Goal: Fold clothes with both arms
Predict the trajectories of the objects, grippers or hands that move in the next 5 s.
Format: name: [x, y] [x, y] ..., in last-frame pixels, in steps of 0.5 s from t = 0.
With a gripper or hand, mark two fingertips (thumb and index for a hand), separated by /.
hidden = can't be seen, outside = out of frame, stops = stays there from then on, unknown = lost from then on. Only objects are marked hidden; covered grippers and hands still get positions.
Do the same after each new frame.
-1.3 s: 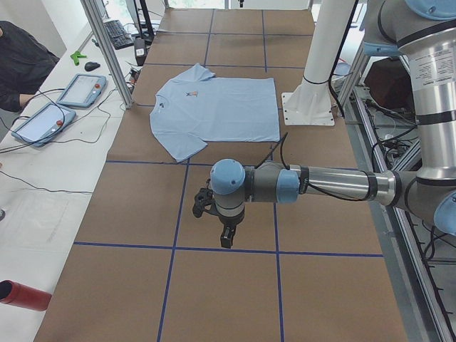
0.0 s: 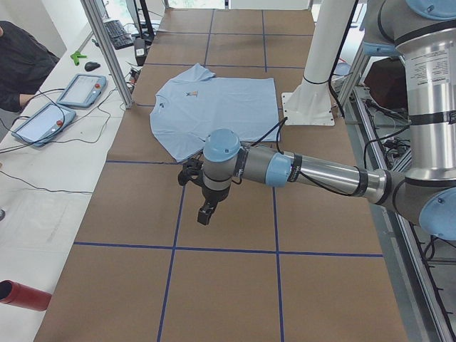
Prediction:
green plastic tool: [78, 57] [78, 57] [78, 57] [78, 57] [78, 57] [79, 57] [83, 56] [86, 55] stops
hand on the right: outside outside outside outside outside [60, 48]/[66, 49] [72, 44]/[77, 44] [83, 40]/[89, 39] [90, 38]/[96, 36] stops
robot's left gripper: [207, 222]/[219, 201] [182, 208]/[200, 191] [174, 198]/[193, 183] stops
robot's right gripper: [227, 8]/[223, 2] [217, 7]/[212, 1] [212, 16]/[208, 11] [202, 38]/[200, 33] [199, 59]/[198, 54] [201, 66]/[200, 62] [199, 68]/[199, 64] [198, 67]/[198, 66] [194, 66]/[194, 65] [193, 77]/[193, 77] [189, 85]/[189, 85]

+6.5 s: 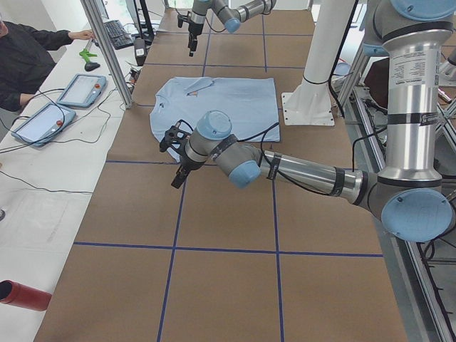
robot's left gripper: [175, 184]/[186, 165] [175, 171]/[182, 153] [177, 156]/[178, 144] [174, 160]/[175, 150] [176, 162]/[176, 153] [178, 163]/[179, 154] [181, 162]/[181, 157] [181, 158]/[181, 158] [181, 146]/[181, 146] [191, 129]/[191, 128] [192, 124]/[192, 124]
robot's right gripper: [191, 58]/[190, 51] [200, 39]/[197, 33] [202, 35]/[200, 29] stops

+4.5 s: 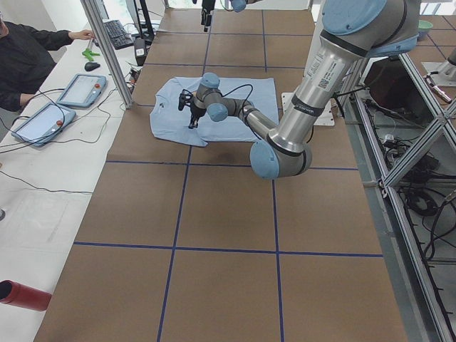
robot's left gripper: [191, 128]/[191, 128] [192, 124]/[192, 123] [190, 124]/[190, 124] [189, 122]/[190, 122] [190, 123]/[191, 117] [199, 122]/[200, 108] [219, 120]/[219, 105] [247, 120]/[243, 106] [267, 130]/[261, 119] [275, 138]/[269, 128] [278, 140]/[273, 131]
robot's right gripper: [205, 34]/[203, 28] [206, 33]/[203, 27] [206, 34]/[203, 27] [206, 34]/[203, 27] [206, 34]/[204, 28] [211, 45]/[210, 39] [231, 65]/[233, 61] [252, 70]/[256, 66] [258, 72]/[261, 68] stops

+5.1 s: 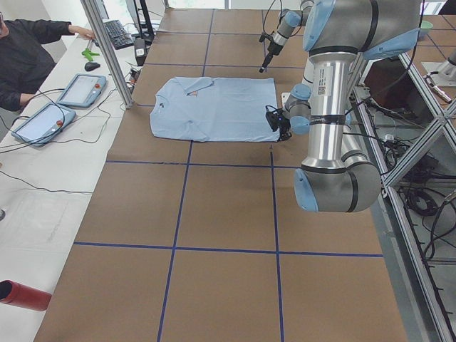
hand on the right: [90, 38]/[96, 39] [56, 54]/[61, 55] [52, 59]/[57, 60] [53, 62]/[57, 64] stops
robot's right gripper: [260, 73]/[263, 69] [261, 74]/[263, 69] [261, 74]/[264, 69] [265, 77]/[268, 73] [267, 79]/[270, 74] stops

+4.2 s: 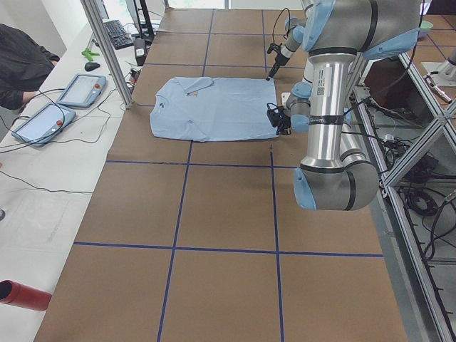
robot's left gripper: [277, 134]/[277, 134] [278, 134]/[278, 134] [278, 133]/[278, 133] [278, 133]/[278, 133] [278, 132]/[278, 132] [277, 131]/[277, 131] [284, 107]/[284, 107] [286, 90]/[286, 90] [265, 87]/[265, 87] [236, 96]/[236, 96] [210, 108]/[210, 108]
robot's right gripper: [267, 81]/[270, 76] [268, 82]/[270, 76] [268, 82]/[270, 77] [270, 82]/[271, 78] [270, 81]/[271, 79] [270, 79]/[270, 79] [272, 66]/[272, 66] [271, 47]/[271, 47] [254, 43]/[254, 43] [226, 55]/[226, 55] [212, 61]/[213, 61]

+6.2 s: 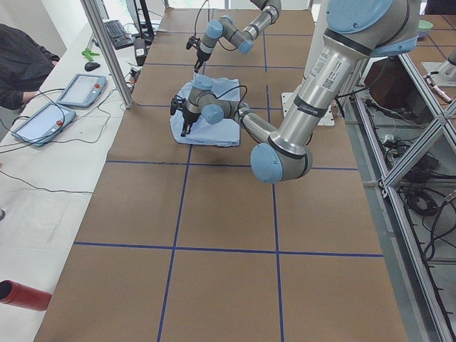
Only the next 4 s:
robot's left gripper: [183, 136]/[183, 136] [182, 134]/[182, 134] [181, 137]/[181, 137] [181, 138]/[182, 135] [193, 137]/[195, 124] [222, 144]/[222, 130] [233, 145]/[233, 137] [237, 145]/[237, 137] [237, 144]/[237, 138]

